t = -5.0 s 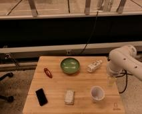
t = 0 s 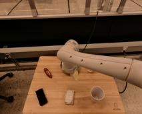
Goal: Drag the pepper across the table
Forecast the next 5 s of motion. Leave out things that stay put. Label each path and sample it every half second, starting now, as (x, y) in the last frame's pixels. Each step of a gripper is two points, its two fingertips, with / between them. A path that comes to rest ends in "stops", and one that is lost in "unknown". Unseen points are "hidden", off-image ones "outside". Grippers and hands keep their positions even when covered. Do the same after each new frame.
robot's right gripper: (75, 79)/(62, 69) (71, 79)/(58, 70) (68, 78)/(54, 70) (66, 77)/(52, 70) (63, 77)/(48, 71) (61, 78)/(46, 73) (59, 80)/(44, 76) (58, 82)/(43, 80) (57, 87)/(42, 85) (55, 89)/(40, 89) (54, 81)/(39, 82)

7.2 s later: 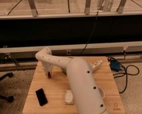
red chili pepper: (49, 73) (49, 75) (49, 76) (50, 76) (50, 77) (50, 77) (51, 79) (51, 80) (51, 80) (52, 81) (52, 81)
robot's right gripper: (50, 76)/(48, 76) (49, 78)/(48, 78) (50, 79)/(49, 80) (50, 80)/(49, 80) (50, 80)/(49, 80) (50, 80)/(49, 80) (50, 81)/(49, 81) (51, 83)/(50, 83) (51, 83)/(50, 83) (51, 83)/(50, 83) (52, 84)/(51, 85)

